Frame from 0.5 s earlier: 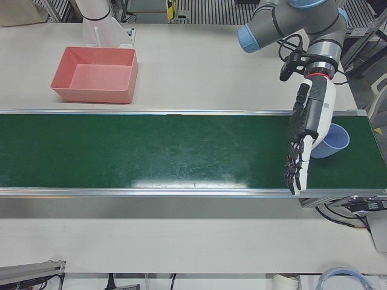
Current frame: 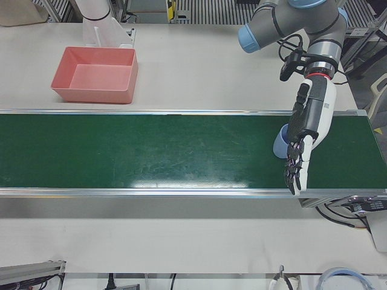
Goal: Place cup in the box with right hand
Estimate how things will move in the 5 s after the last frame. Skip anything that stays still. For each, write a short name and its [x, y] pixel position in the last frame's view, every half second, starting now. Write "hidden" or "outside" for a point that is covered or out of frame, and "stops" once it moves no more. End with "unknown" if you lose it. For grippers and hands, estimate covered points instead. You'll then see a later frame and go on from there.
blue plastic cup: [291, 141] [253, 140] [214, 140] [176, 140] [136, 140] [97, 139] [59, 139] [22, 139] [1, 144] hidden hidden

